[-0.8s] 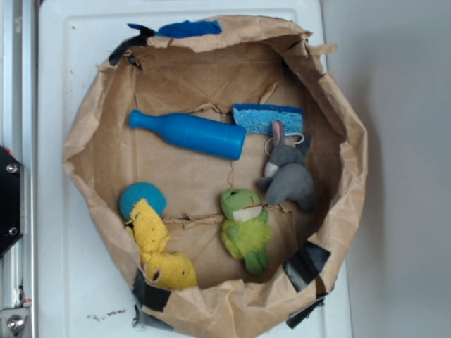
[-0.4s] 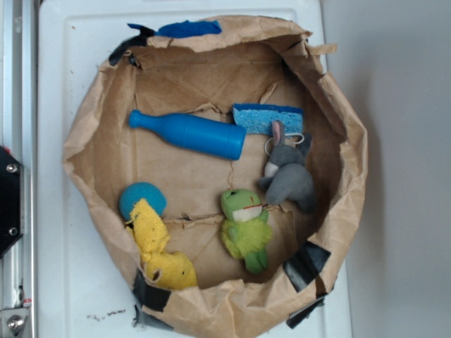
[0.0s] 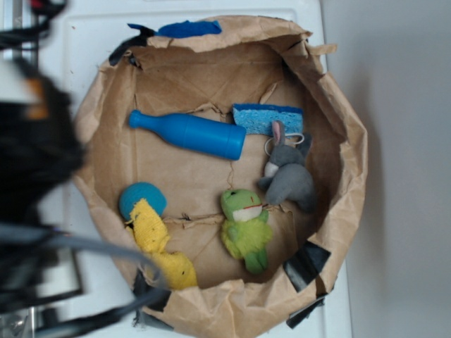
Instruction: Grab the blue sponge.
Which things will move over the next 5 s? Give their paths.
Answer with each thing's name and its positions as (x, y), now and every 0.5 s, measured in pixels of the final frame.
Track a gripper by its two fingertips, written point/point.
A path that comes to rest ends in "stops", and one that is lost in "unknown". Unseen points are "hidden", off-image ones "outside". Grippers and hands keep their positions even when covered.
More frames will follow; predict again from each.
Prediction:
robot's right gripper: (61, 128)/(83, 242) (285, 119)/(284, 208) (287, 120)/(285, 208) (288, 121)/(286, 208) (253, 93)/(242, 170) (228, 101)/(217, 173) (269, 98)/(264, 165) (265, 83)/(256, 148) (238, 80)/(230, 145) (238, 88)/(240, 152) (259, 101)/(261, 163)

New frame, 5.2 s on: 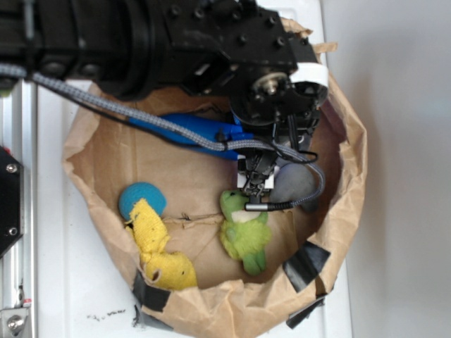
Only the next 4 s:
blue sponge: (268, 120) (268, 121) (270, 122) (272, 123) (272, 123) (273, 125) (272, 130) (272, 134) (267, 135)
blue plastic bottle: (192, 134) (192, 134) (191, 134) (190, 134) (186, 134) (185, 133) (185, 133) (184, 134) (181, 136)
gray plush rabbit: (291, 173) (293, 173) (293, 174) (292, 174) (293, 174) (296, 175) (302, 180) (303, 179) (298, 182)
robot's right gripper: (258, 101)/(260, 163) (259, 99)/(262, 160) (269, 88)/(272, 147) (257, 69)/(258, 129) (254, 74)/(255, 133) (256, 93)/(259, 152) (263, 105)/(267, 162) (267, 114)/(270, 157) (264, 116)/(267, 160)

